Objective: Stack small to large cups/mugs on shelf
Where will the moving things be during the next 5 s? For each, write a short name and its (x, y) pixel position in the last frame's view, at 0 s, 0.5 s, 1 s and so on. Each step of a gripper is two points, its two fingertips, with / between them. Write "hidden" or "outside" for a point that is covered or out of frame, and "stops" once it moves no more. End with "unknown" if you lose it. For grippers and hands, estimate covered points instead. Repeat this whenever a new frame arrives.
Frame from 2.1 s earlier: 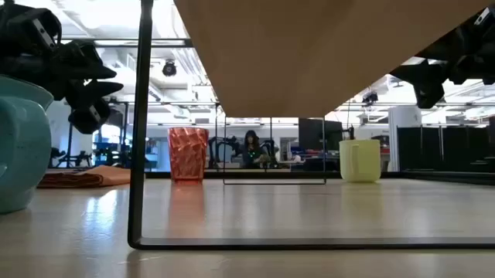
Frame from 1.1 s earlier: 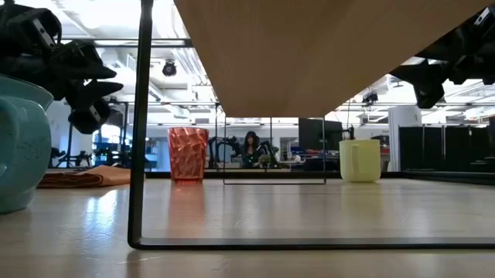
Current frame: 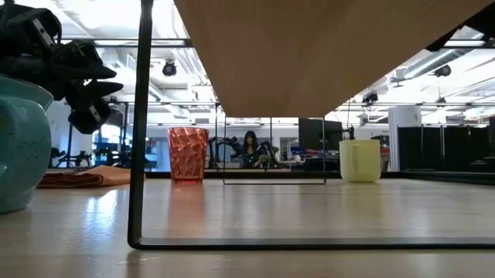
pale yellow mug: (360, 161) (360, 161) (360, 161) (360, 161) (360, 161) (360, 161) (360, 161) (359, 148) (357, 130) hidden hidden
robot's right gripper: outside/(393, 2) outside/(369, 4) (367, 48)/(380, 52) (334, 64)/(347, 66) (359, 93)/(372, 95) (359, 129)/(373, 131) (357, 148)/(372, 150) (360, 155)/(361, 155) (365, 88)/(365, 88) (344, 29)/(345, 29) (279, 31)/(279, 32)

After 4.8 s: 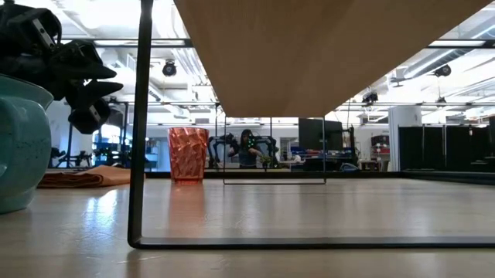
robot's right gripper: (303, 28)/(303, 28) (272, 49)/(273, 49) (278, 53)/(278, 53) (313, 56)/(313, 56) (305, 63)/(305, 63) (277, 68)/(283, 69) (271, 61)/(288, 63) (244, 10)/(257, 17) (224, 2)/(224, 2) (215, 39)/(215, 39) (220, 51)/(220, 51)

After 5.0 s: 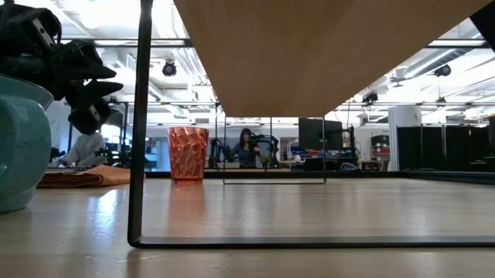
robot's left gripper: (118, 90)/(113, 81) (118, 90)/(113, 81) (118, 89)/(114, 81) (125, 32)/(120, 21) outside (148, 33)/(147, 23) (117, 59)/(114, 44) outside outside (4, 75)/outside (2, 96)/outside
robot's right gripper: (220, 51)/(220, 51) (218, 36)/(218, 36) outside outside outside outside outside outside outside stops

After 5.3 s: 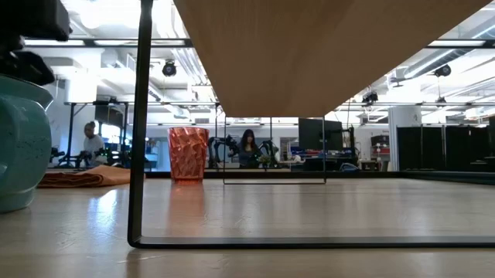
teal speckled mug: (17, 143) (44, 87) (131, 10) (189, 15) hidden hidden hidden hidden hidden hidden hidden
robot's left gripper: (16, 128)/outside (42, 95)/(41, 94) outside (237, 10)/(237, 10) (267, 15)/(268, 8) outside (196, 15)/(196, 4) (198, 36)/(201, 21) (214, 45)/(217, 33) (227, 50)/(231, 39) (201, 20)/(204, 4)
robot's right gripper: outside outside outside outside outside outside outside (296, 38)/(296, 38) (297, 45)/(297, 45) (303, 26)/(303, 26) (318, 25)/(318, 25)

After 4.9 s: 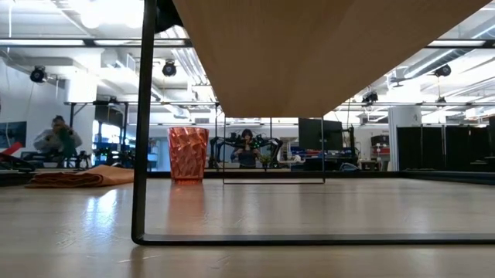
robot's left gripper: (203, 25)/(206, 11) (222, 29)/(227, 11) (229, 38)/(235, 25) (231, 47)/(236, 36) (205, 25)/(209, 8) (224, 32)/(229, 14) (230, 43)/(235, 30) (200, 46)/(204, 35) (205, 38)/(208, 27) (208, 39)/(211, 27) (213, 33)/(215, 19)
robot's right gripper: (319, 19)/(319, 19) (297, 37)/(297, 37) (285, 38)/(285, 38) (307, 14)/(307, 14) (313, 30)/(313, 30) (288, 44)/(288, 44) (296, 33)/(296, 33) (327, 36)/(327, 36) outside outside (294, 14)/(294, 14)

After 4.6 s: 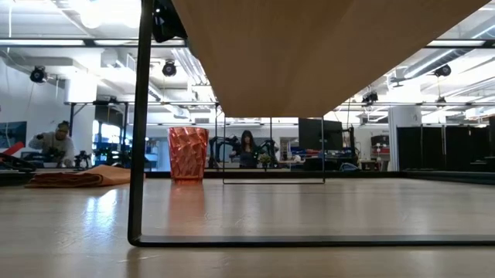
robot's left gripper: (209, 39)/(212, 26) (216, 32)/(218, 17) (218, 38)/(220, 25) (220, 34)/(222, 21) (225, 39)/(228, 28) (206, 32)/(207, 18) (218, 27)/(220, 11) (221, 37)/(224, 24) (216, 45)/(219, 35) (182, 50)/(186, 43) (169, 104)/(177, 100)
robot's right gripper: outside (298, 17)/(298, 17) outside outside outside outside outside outside (273, 5)/(273, 5) outside outside

